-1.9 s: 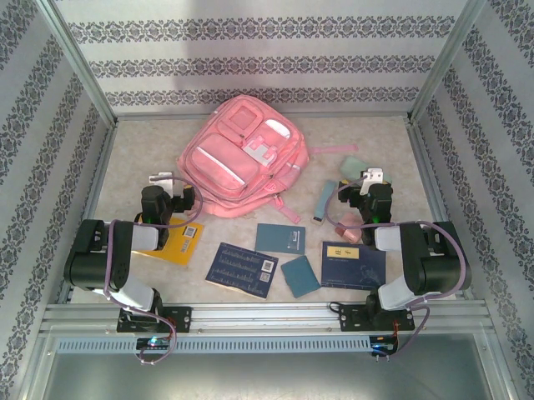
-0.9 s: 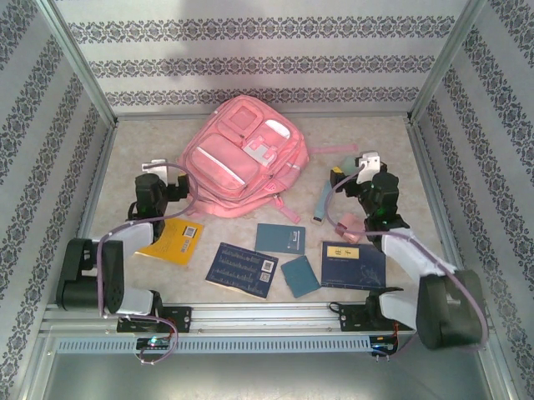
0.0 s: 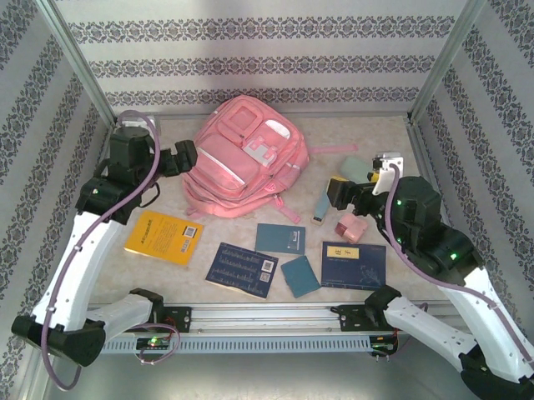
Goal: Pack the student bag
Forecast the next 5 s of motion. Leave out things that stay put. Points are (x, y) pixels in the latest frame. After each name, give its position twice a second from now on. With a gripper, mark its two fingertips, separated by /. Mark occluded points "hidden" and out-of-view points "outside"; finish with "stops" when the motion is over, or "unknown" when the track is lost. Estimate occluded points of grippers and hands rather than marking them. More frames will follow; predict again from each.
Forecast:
pink backpack: (243, 157) (243, 157) (243, 157) (244, 156) (247, 156) (251, 157) (256, 158) (260, 159) (261, 161) stops
robot's left gripper: (155, 153)/(189, 147) (175, 204)/(203, 193) (183, 206)/(210, 196) (187, 196)/(203, 187) (204, 192)/(204, 192) (205, 181)/(206, 180) (213, 171)/(213, 171) (215, 172)/(215, 172) stops
robot's right gripper: (332, 178)/(366, 175) (309, 206)/(337, 201) (287, 218)/(311, 218) (293, 204)/(310, 214) (279, 194)/(293, 204) (271, 178)/(287, 183) (253, 158)/(268, 159) (241, 165)/(254, 167) (243, 162)/(257, 165) (243, 170)/(250, 174) (246, 159)/(252, 167)

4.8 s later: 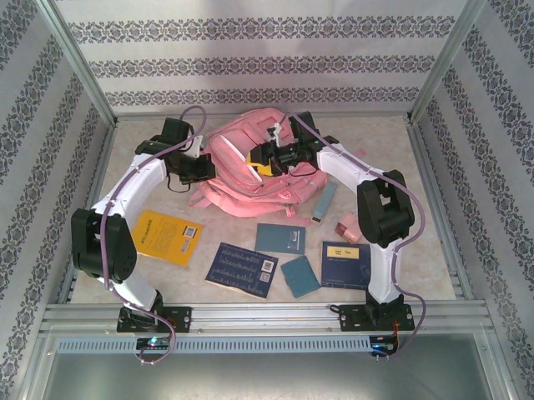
pink backpack: (262, 163) (262, 163) (263, 165) (266, 168) (270, 168) (275, 164) (281, 163) stops
light blue stapler: (325, 202) (325, 202) (325, 203) (324, 212) (323, 219) stops
robot's left gripper: (214, 176)/(214, 175) (214, 176)/(215, 176) (214, 176)/(215, 176) (214, 177)/(214, 177) (207, 175)/(214, 174) (203, 178)/(216, 176) (247, 210)/(260, 211) (277, 210)/(289, 212) (278, 212)/(287, 214) (275, 208)/(285, 211) (273, 208)/(280, 210)
robot's right gripper: (247, 163)/(254, 170) (245, 157)/(251, 165) (245, 166)/(249, 171) (244, 181)/(246, 183) (247, 173)/(248, 174) (257, 152)/(258, 152) (264, 156)/(264, 156) stops

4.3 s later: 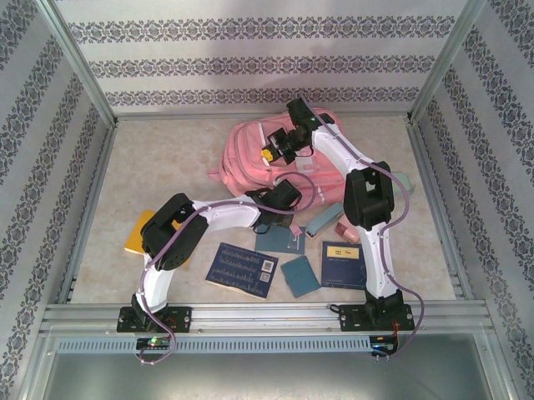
pink backpack: (283, 162) (283, 162) (283, 162) (283, 162) (284, 157) (285, 153) (285, 150) (281, 152) (276, 154) (270, 157) (264, 159)
robot's left gripper: (276, 213)/(286, 216) (275, 208)/(283, 211) (271, 207)/(275, 208) (263, 204)/(263, 204) (263, 200)/(263, 201) (266, 193)/(266, 193) (272, 183)/(273, 183) (269, 183)/(270, 183) (251, 193)/(252, 193) (229, 197)/(229, 197) (244, 193)/(245, 193)
robot's right gripper: (264, 157)/(264, 157) (262, 156)/(262, 156) (261, 154)/(261, 154) (264, 153)/(264, 153) (285, 136)/(297, 147) (299, 184)/(315, 200) (295, 173)/(303, 191) (302, 176)/(303, 177) (302, 169)/(303, 170) (301, 158)/(308, 167) (310, 159)/(321, 171)

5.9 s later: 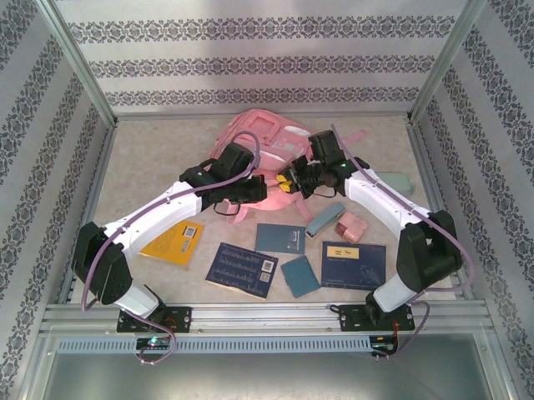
pink backpack: (265, 159) (266, 159) (263, 161) (260, 164) (257, 168) (259, 166) (259, 165) (259, 163) stops
robot's left gripper: (264, 193)/(265, 193) (261, 193)/(261, 193) (245, 195)/(245, 195) (230, 201)/(231, 201) (245, 206)/(245, 206) (261, 202)/(262, 202) (267, 202)/(267, 202) (262, 202)/(262, 202) (241, 199)/(241, 199) (228, 195)/(229, 194) (216, 188)/(216, 188)
robot's right gripper: (278, 180)/(280, 184) (282, 179)/(282, 180) (290, 180)/(291, 180) (298, 175)/(299, 175) (293, 152)/(306, 164) (281, 186)/(291, 200) (273, 191)/(279, 200) (284, 192)/(284, 193) (284, 187)/(284, 187) (284, 178)/(285, 178) (285, 180)/(285, 180)

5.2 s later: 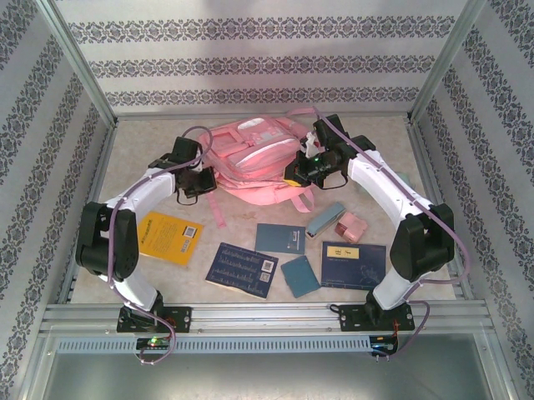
pink backpack: (257, 159) (253, 159) (249, 166) (249, 172) (249, 173) (249, 173) (249, 173) (243, 171) (236, 169) (230, 169) (228, 171)
robot's left gripper: (212, 186)/(213, 186) (187, 179)/(201, 173) (178, 176)/(193, 169) (212, 173)/(227, 169) (258, 173)/(269, 171) (268, 181)/(272, 180) (266, 185)/(266, 185) (256, 159)/(256, 159) (240, 126)/(240, 126) (238, 135)/(238, 135) (241, 144)/(241, 144)
robot's right gripper: (285, 180)/(285, 180) (278, 179)/(279, 179) (270, 184)/(270, 184) (282, 191)/(296, 194) (311, 186)/(324, 193) (312, 195)/(324, 203) (310, 194)/(322, 201) (314, 192)/(327, 200) (300, 171)/(313, 178) (325, 200)/(340, 215) (317, 206)/(330, 224)

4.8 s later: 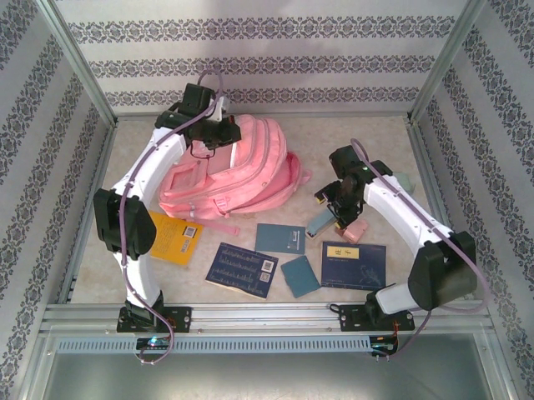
pink backpack: (229, 170) (228, 173) (228, 173) (238, 170) (248, 167) (249, 166) (249, 166) (249, 166) (248, 166) (240, 161) (246, 157)
light blue stapler: (325, 220) (325, 220) (323, 220) (312, 201) (300, 181) (298, 177) (298, 178) (297, 178) hidden hidden hidden
robot's left gripper: (240, 137)/(240, 137) (241, 145)/(241, 145) (241, 145)/(241, 145) (245, 140)/(245, 140) (252, 129)/(252, 129) (251, 126)/(251, 126) (252, 128)/(252, 128) (252, 128)/(252, 128) (252, 128)/(252, 128) (247, 123)/(247, 122) (235, 110)/(235, 110)
robot's right gripper: (322, 204)/(336, 222) (313, 213)/(325, 228) (318, 217)/(323, 222) (323, 179)/(328, 184) (301, 153)/(301, 153) (301, 157)/(315, 169) (287, 165)/(307, 180) (290, 174)/(302, 183) (265, 158)/(275, 168) (232, 149)/(251, 167) (278, 136)/(306, 147)

